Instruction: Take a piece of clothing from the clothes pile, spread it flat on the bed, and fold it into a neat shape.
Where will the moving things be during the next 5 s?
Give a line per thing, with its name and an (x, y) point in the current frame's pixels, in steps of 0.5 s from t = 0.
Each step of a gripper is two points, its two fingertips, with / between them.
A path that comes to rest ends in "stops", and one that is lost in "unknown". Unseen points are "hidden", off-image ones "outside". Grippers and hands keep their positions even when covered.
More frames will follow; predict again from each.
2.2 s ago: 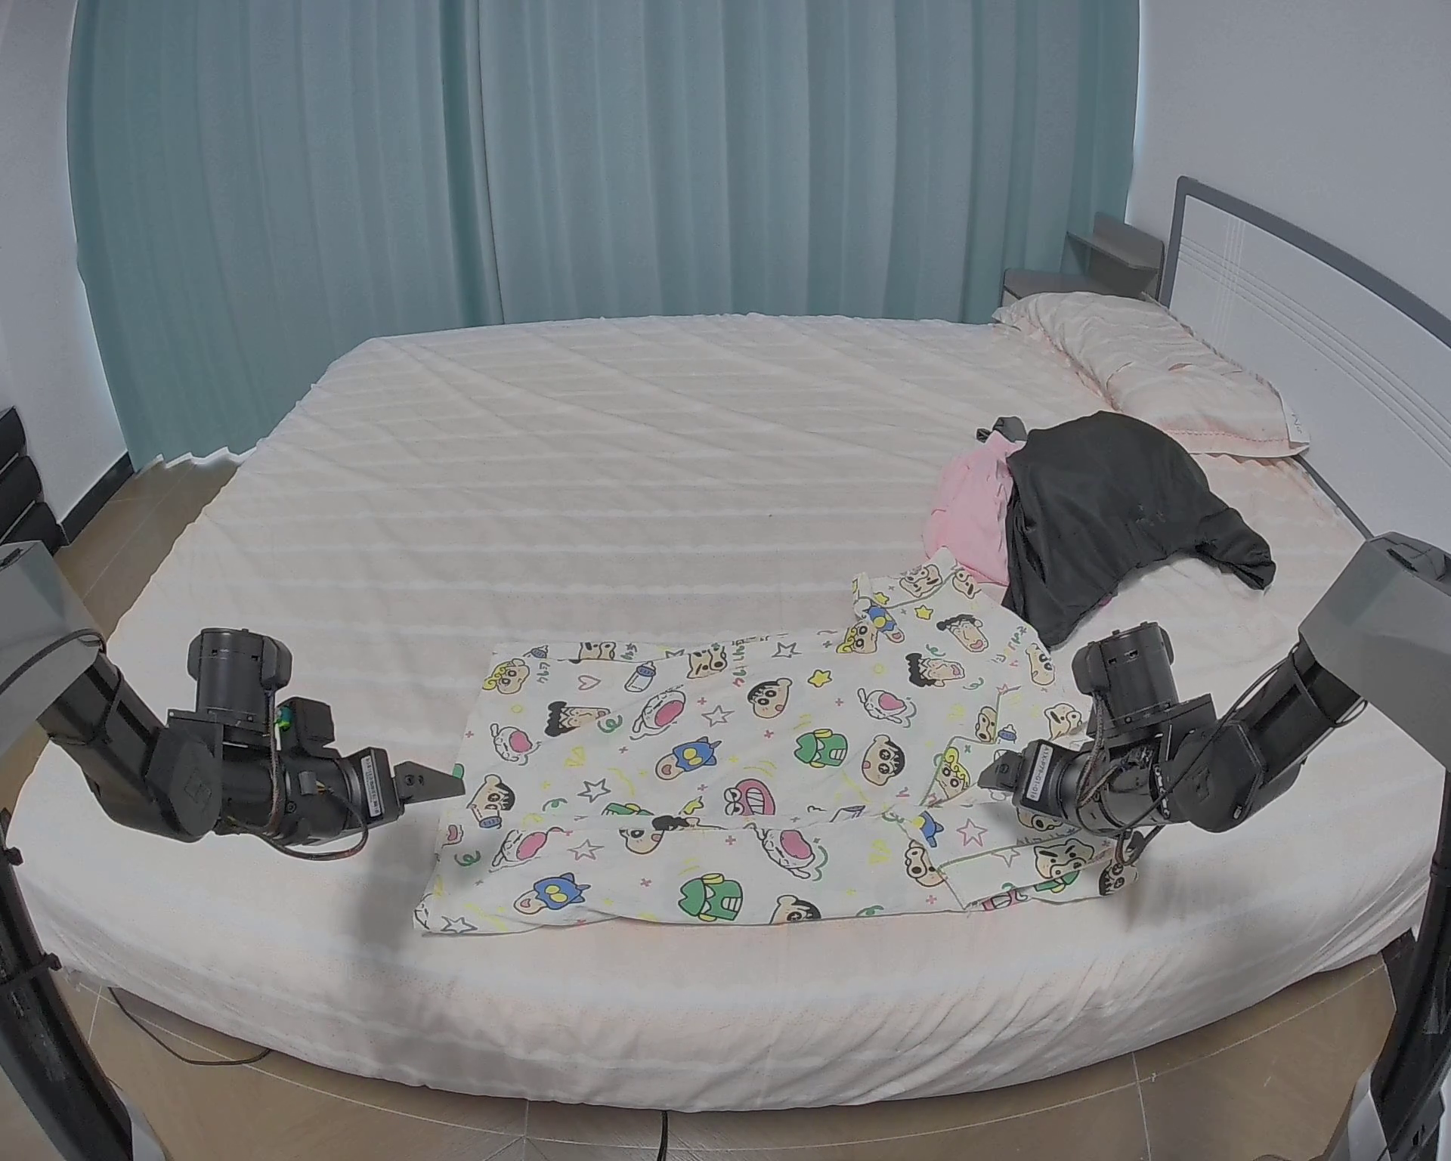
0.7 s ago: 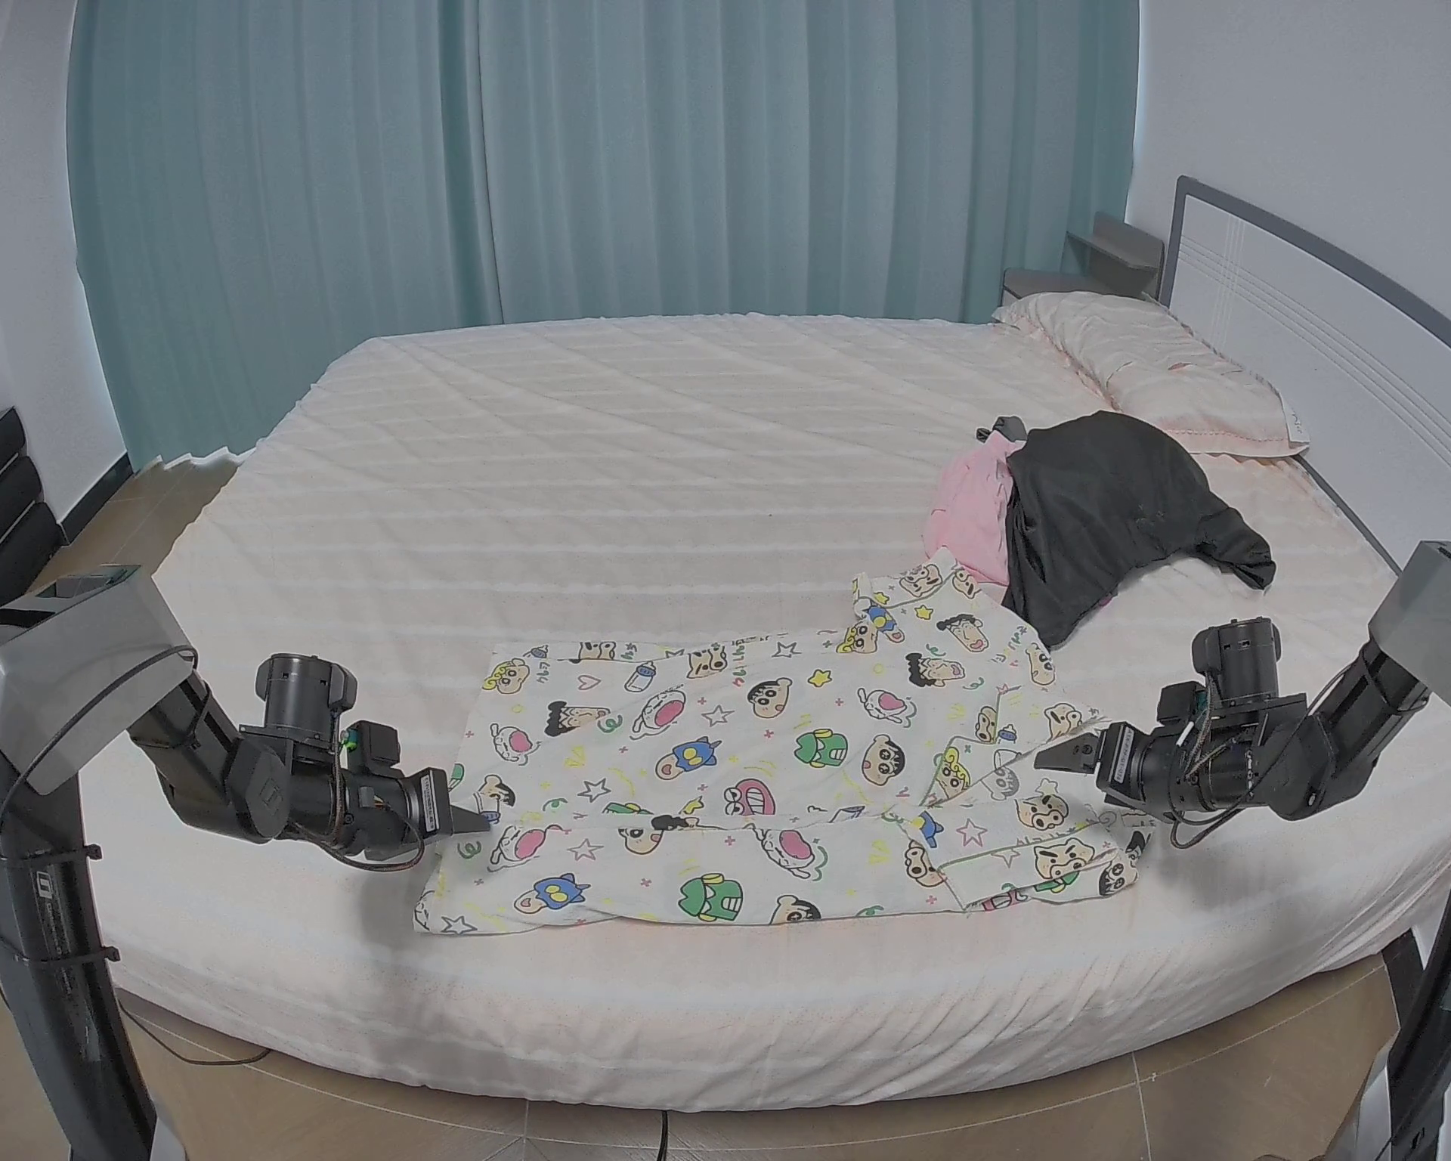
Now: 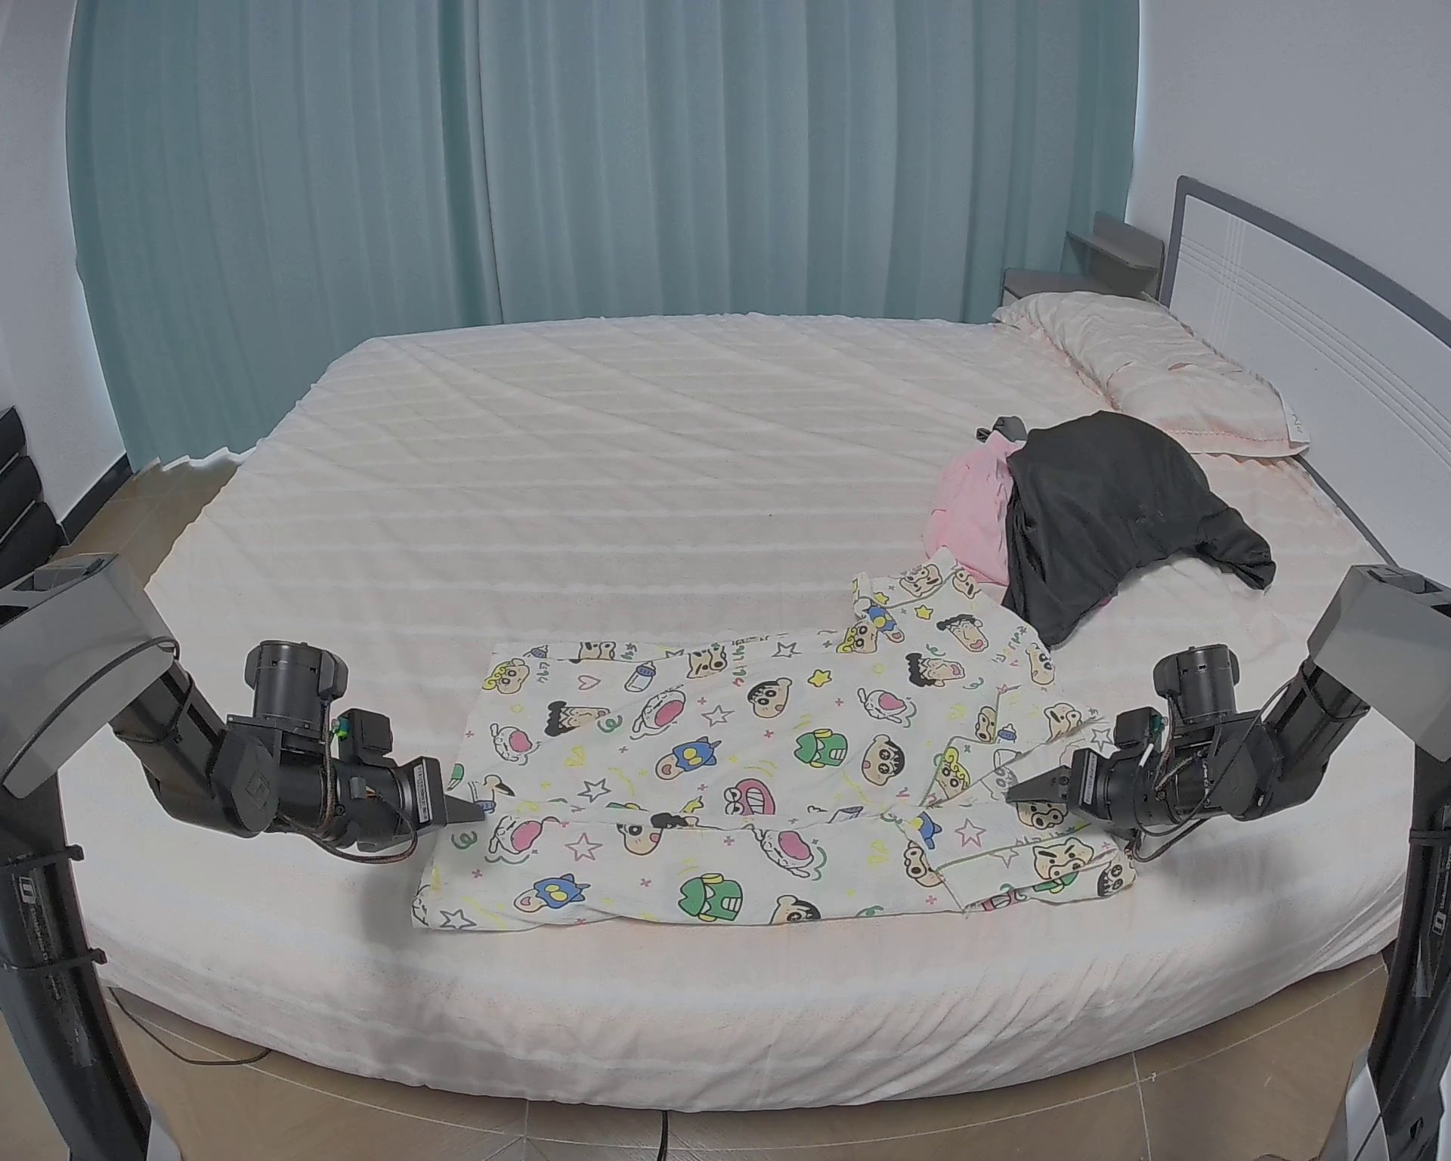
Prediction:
white cartoon-print pajama shirt: (794, 769) (794, 769) (791, 766) (791, 765) (791, 763) (791, 762) (791, 762) (794, 825) (791, 873) (766, 885) (745, 901)
robot's left gripper: (477, 815)/(481, 814) (468, 815)/(471, 814) (448, 805)/(451, 804) (462, 780)/(465, 779) (480, 801)/(485, 799) (438, 816)/(509, 774) (407, 813)/(472, 749) (402, 836)/(466, 765) (403, 848)/(466, 777) (405, 841)/(465, 766) (404, 823)/(460, 745)
robot's right gripper: (1009, 795)/(1053, 816) (1059, 798)/(1062, 799) (1068, 749)/(1070, 751) (1058, 724)/(1060, 726) (1039, 730)/(1043, 732) (1031, 710)/(1084, 749) (1098, 696)/(1149, 764) (1097, 705)/(1147, 778) (1086, 711)/(1137, 783) stops

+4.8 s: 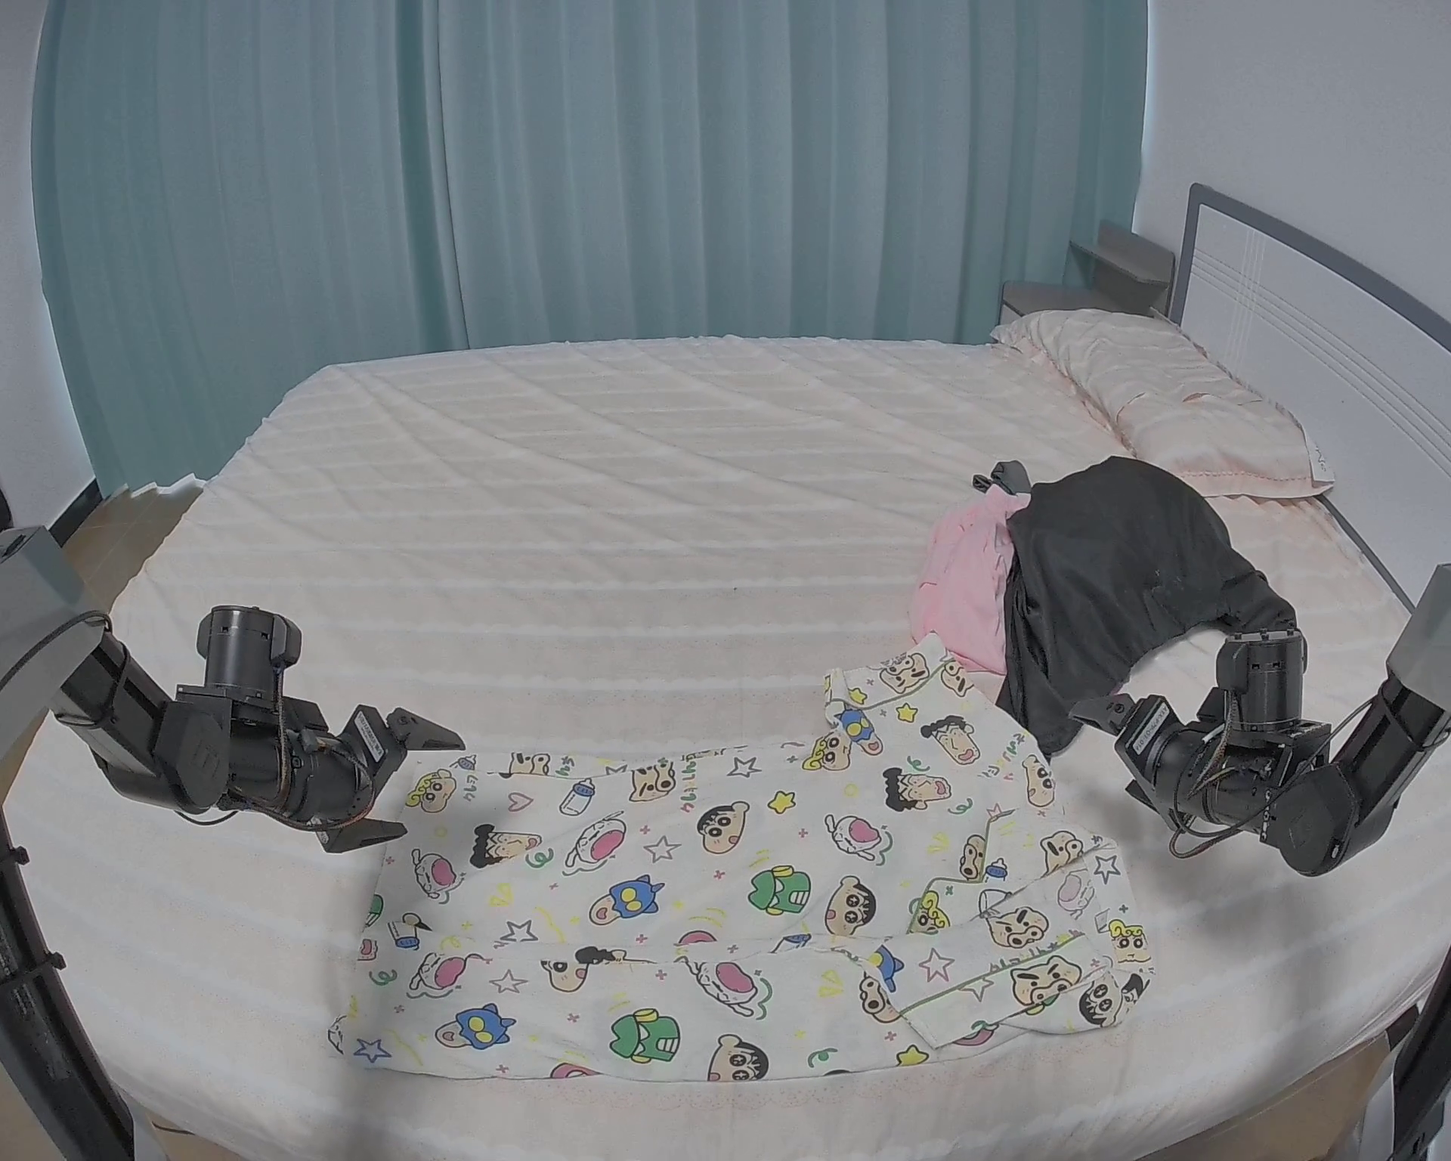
robot's left gripper: (406, 827)/(462, 747) (376, 801)/(439, 732) (389, 774)/(455, 720) (409, 787)/(475, 736) (437, 768)/(440, 766) (435, 736)/(438, 733) (429, 723)/(432, 720) (400, 749)/(448, 710) (372, 761)/(444, 724) (403, 753)/(476, 729) (391, 754)/(467, 729)
robot's right gripper: (1081, 712)/(1133, 784) (1074, 721)/(1128, 792) (1069, 727)/(1124, 797) (1064, 730)/(1120, 800) (1064, 729)/(1119, 799) (1064, 729)/(1119, 798) (1064, 729)/(1119, 799) (1061, 723)/(1116, 793) (1015, 683)/(1081, 742) (989, 701)/(1060, 754) (986, 712)/(1057, 765)

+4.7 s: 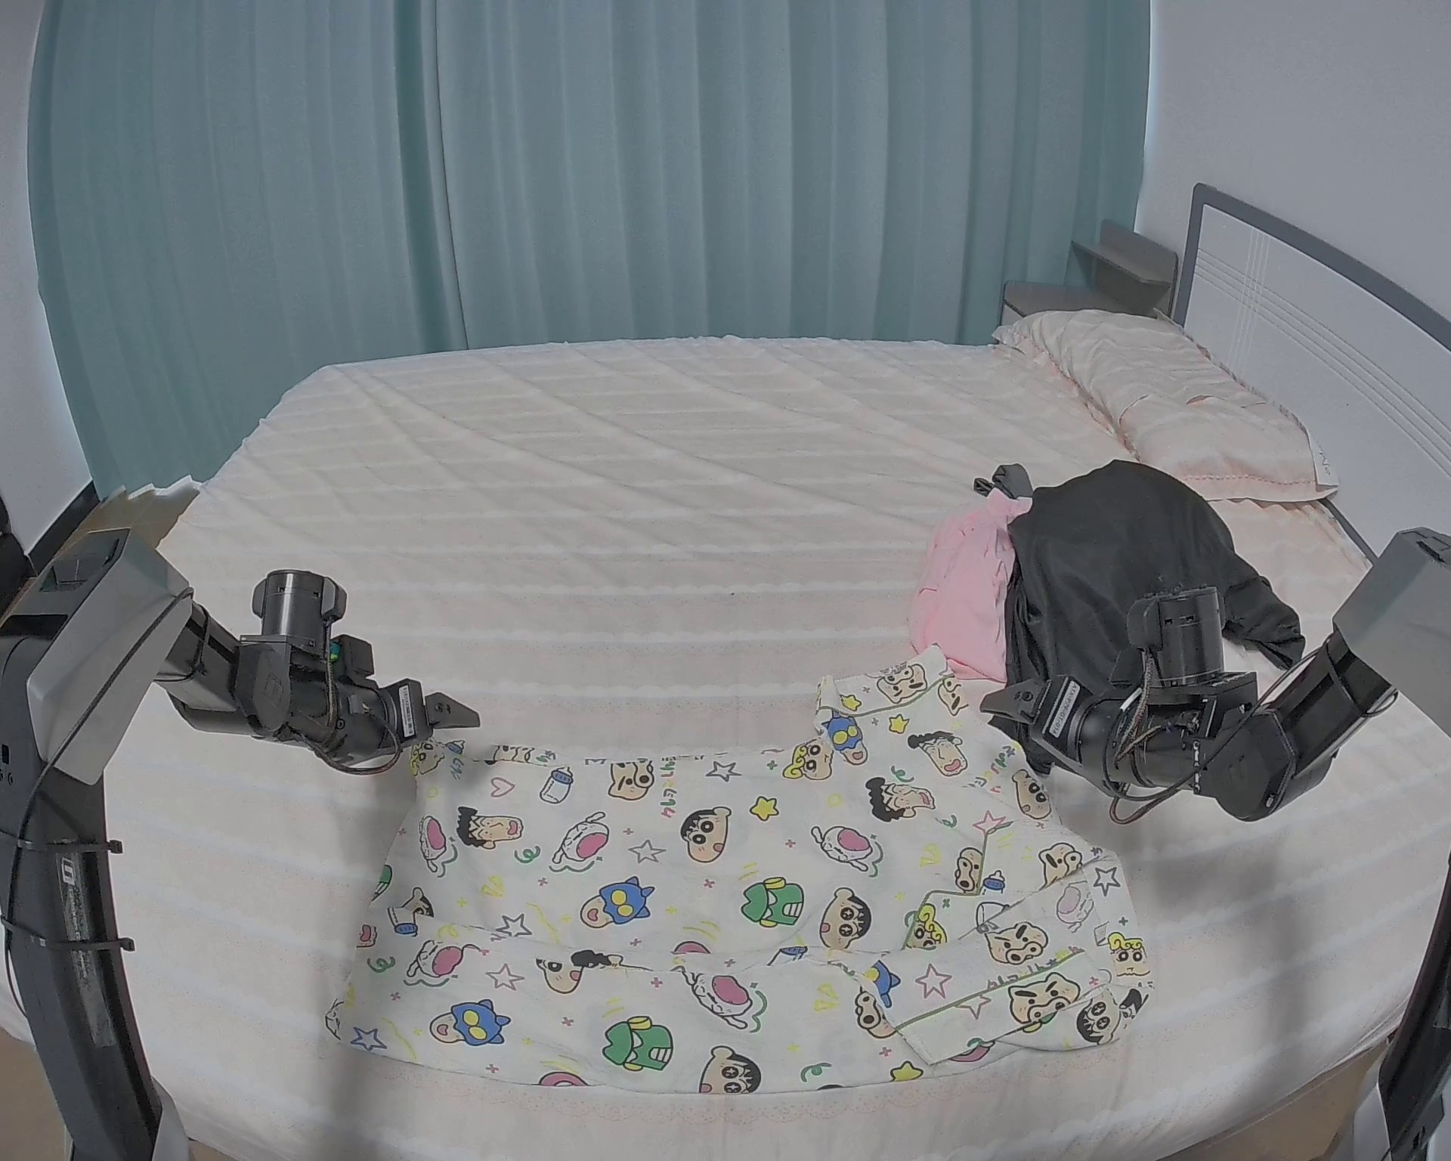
robot's left gripper: (403, 748)/(476, 724) (398, 774)/(470, 749) (394, 822)/(455, 811) (387, 851)/(445, 840) (389, 862)/(428, 853) (384, 858)/(387, 857) (366, 868)/(372, 867) (342, 799)/(404, 773) (402, 771)/(466, 747) (440, 768)/(445, 766) (432, 745)/(435, 744)
robot's right gripper: (987, 704)/(1058, 758) (987, 720)/(1059, 773) (988, 730)/(1060, 783) (989, 729)/(1060, 782) (988, 731)/(1059, 784) (989, 730)/(1060, 783) (989, 729)/(1060, 781) (987, 728)/(1058, 780) (980, 736)/(1052, 787) (965, 691)/(1038, 740) (924, 645)/(1001, 688)

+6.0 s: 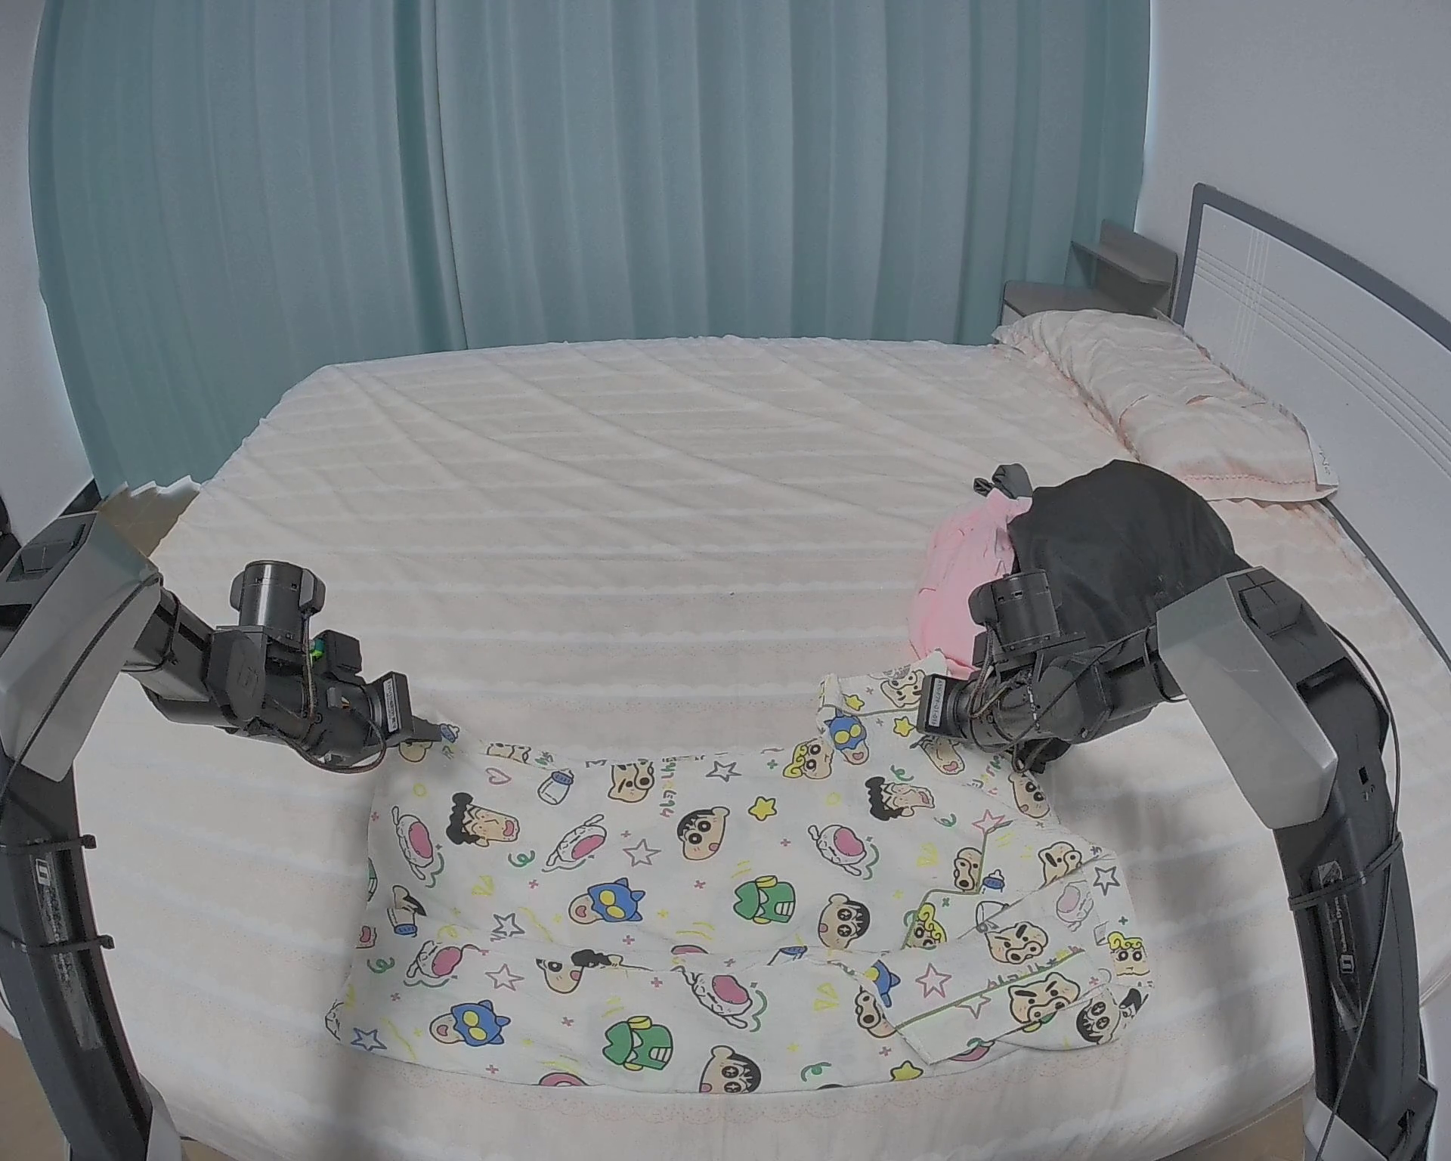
white cartoon-print pajama shirt: (730, 898) (729, 894) (728, 892) (728, 893) (727, 892) (725, 889) (724, 893) (729, 925) (734, 957) stops
robot's left gripper: (435, 738)/(437, 737) (425, 723)/(429, 722) (422, 716)/(425, 714) (422, 720)/(426, 718) (419, 719)/(422, 717) (411, 705)/(414, 703) (404, 710)/(407, 708) (384, 754)/(388, 752) (381, 861)/(384, 860) (385, 890)/(387, 888) (382, 897)/(385, 896)
robot's right gripper: (927, 721)/(934, 723) (948, 661)/(952, 662) (951, 672)/(959, 675) (885, 699)/(959, 719) (921, 702)/(925, 703) (941, 681)/(944, 682) (958, 688)/(961, 690) (985, 740)/(988, 741) (1011, 846)/(1016, 847) (1005, 844)/(1061, 885) (987, 852)/(1042, 893)

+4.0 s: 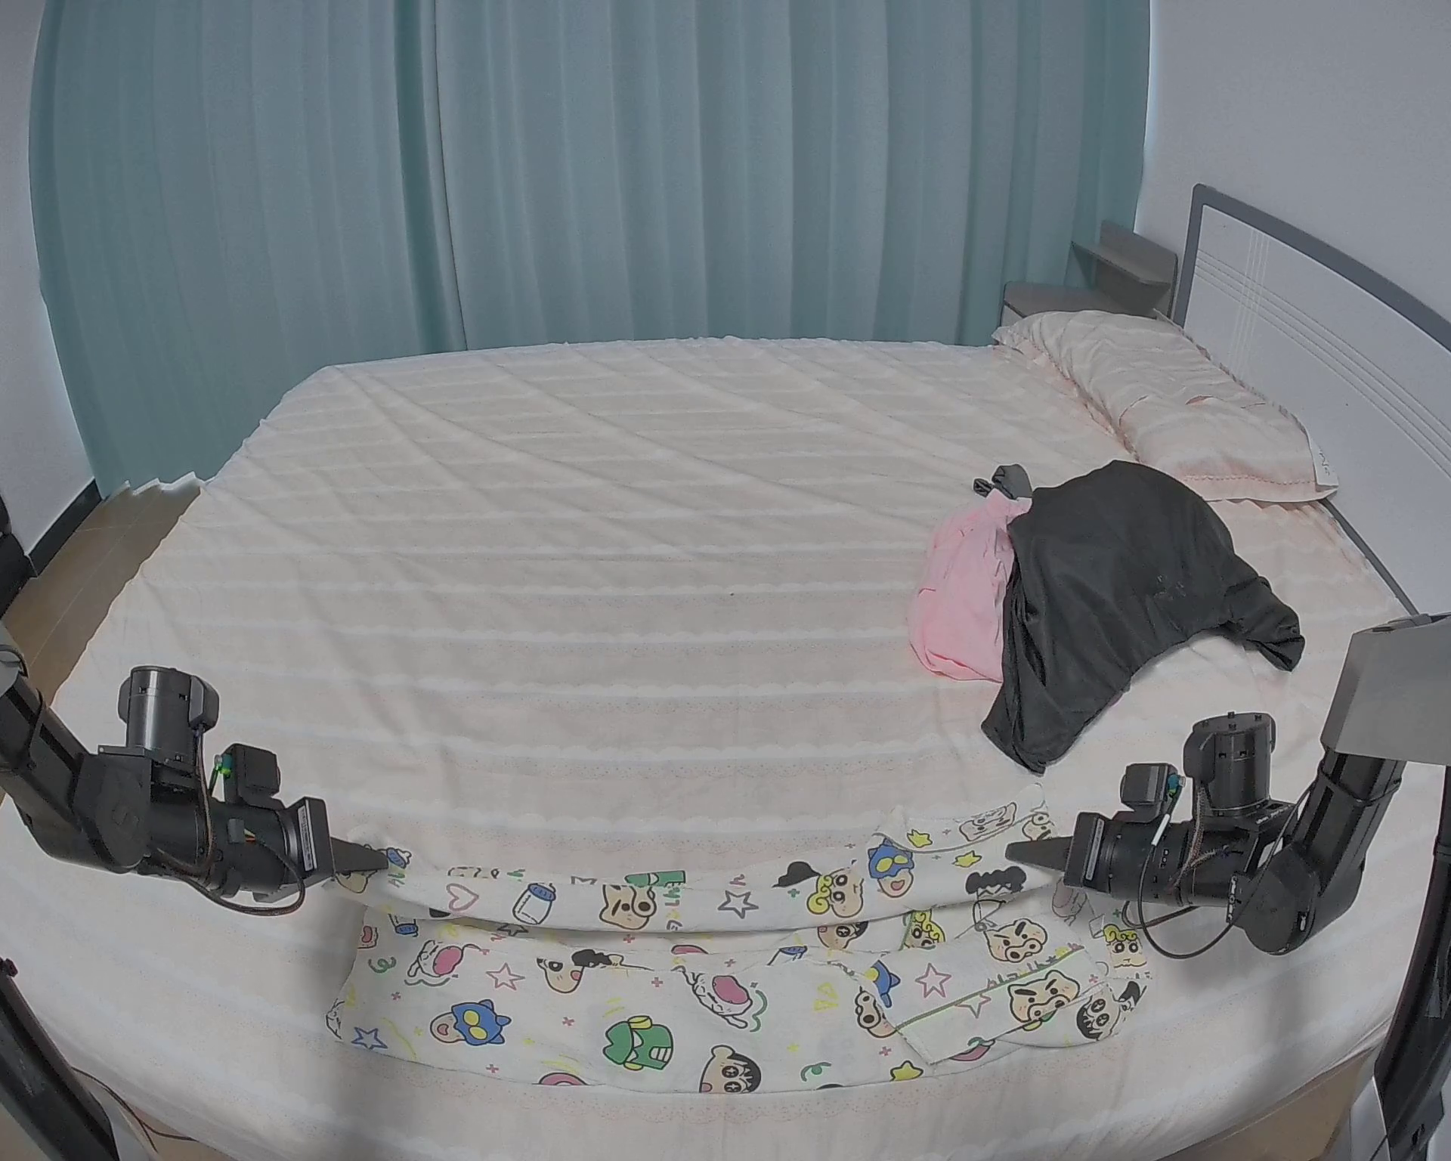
white cartoon-print pajama shirt: (734, 957) (738, 962) (738, 963) (732, 949) (726, 924) (727, 910) (728, 896) (733, 920) (737, 945) stops
robot's left gripper: (381, 861)/(384, 860) (385, 890)/(387, 888) (382, 897)/(385, 896) (378, 863)/(381, 862) (372, 734)/(375, 732) (403, 706)/(406, 704) (410, 720)/(413, 718) (395, 768)/(398, 766) (398, 863)/(401, 862) (352, 931)/(417, 896) (312, 900)/(358, 837)
robot's right gripper: (1011, 846)/(1016, 847) (1005, 844)/(1061, 885) (987, 852)/(1042, 893) (1019, 866)/(1021, 868) (1028, 776)/(1030, 779) (1027, 717)/(1029, 720) (1031, 730)/(1032, 733) (1042, 800)/(1044, 803) (1049, 879)/(1052, 881) (1037, 856)/(1100, 906) (987, 769)/(1045, 834)

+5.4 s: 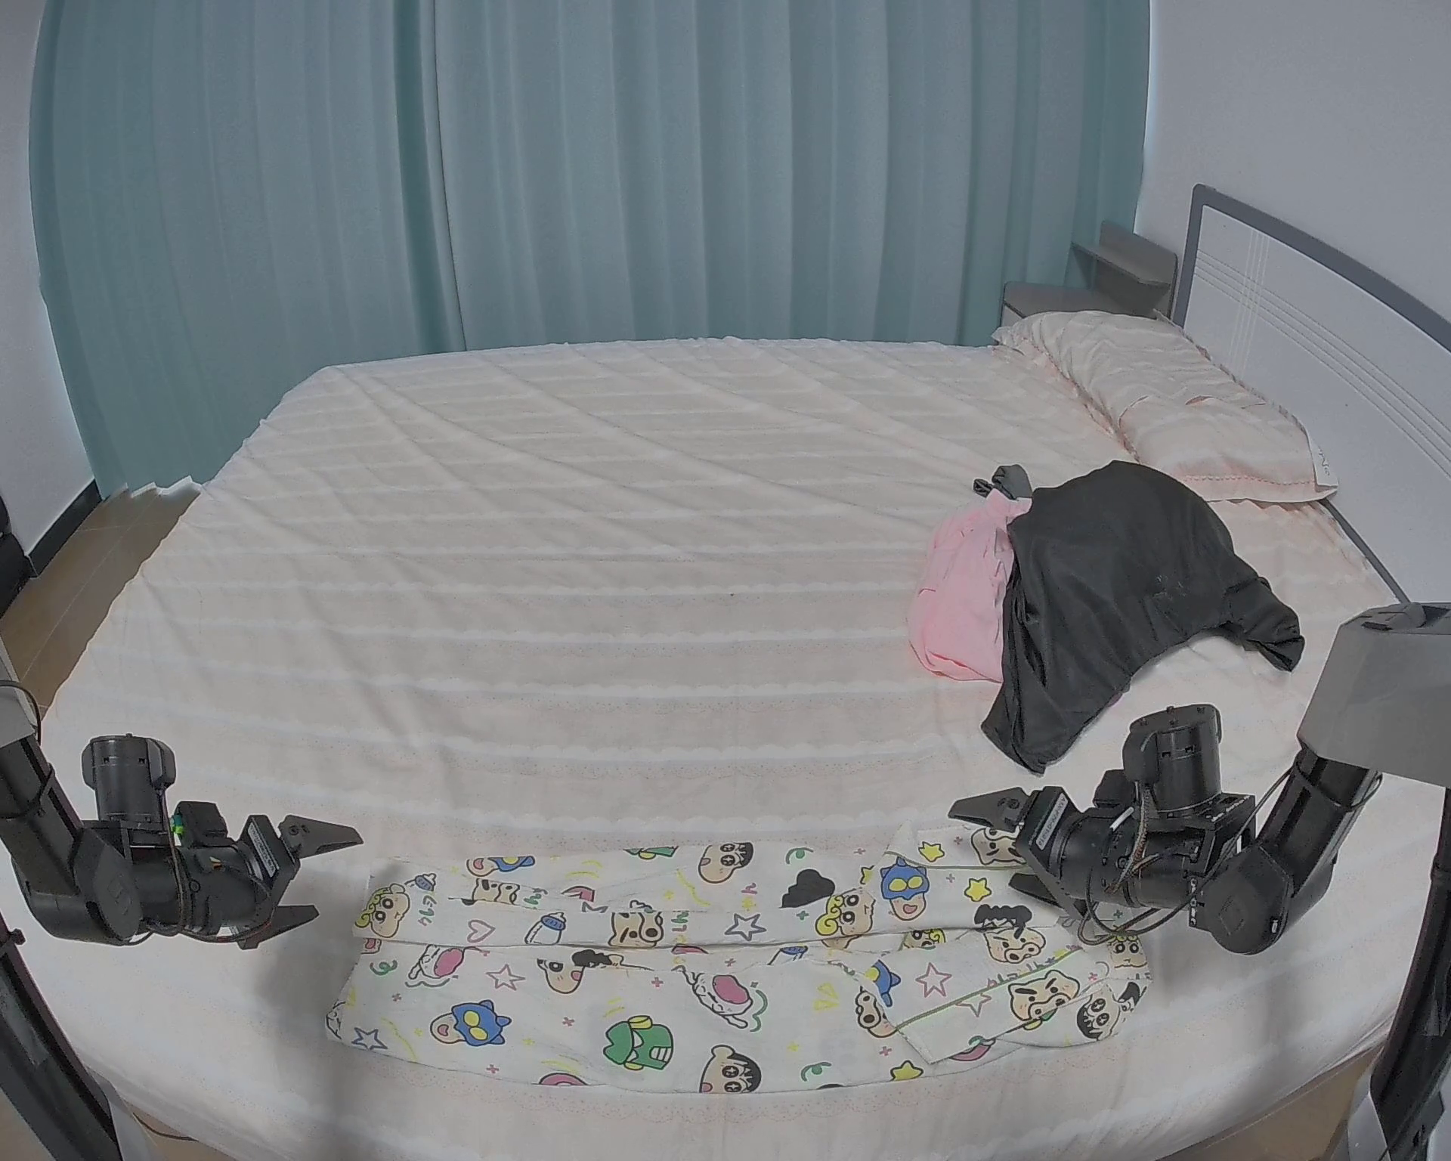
white cartoon-print pajama shirt: (739, 955) (739, 955) (739, 955) (739, 955) (738, 955) (737, 955) (729, 947) (715, 934) (713, 935) (722, 945) (734, 955)
robot's left gripper: (316, 909)/(357, 839) (315, 912)/(356, 842) (348, 842)/(392, 765) (361, 887)/(422, 835) (377, 892)/(417, 859) (387, 872)/(390, 869) (382, 810)/(386, 808) (408, 731)/(411, 729) (403, 723)/(405, 720) (370, 786)/(372, 784) (359, 891)/(361, 890)
robot's right gripper: (956, 808)/(1013, 875) (981, 790)/(1034, 861) (981, 794)/(1036, 864) (975, 819)/(1033, 886) (971, 820)/(1029, 884) (968, 817)/(1041, 870) (914, 822)/(1005, 853) (901, 836)/(990, 865) stops

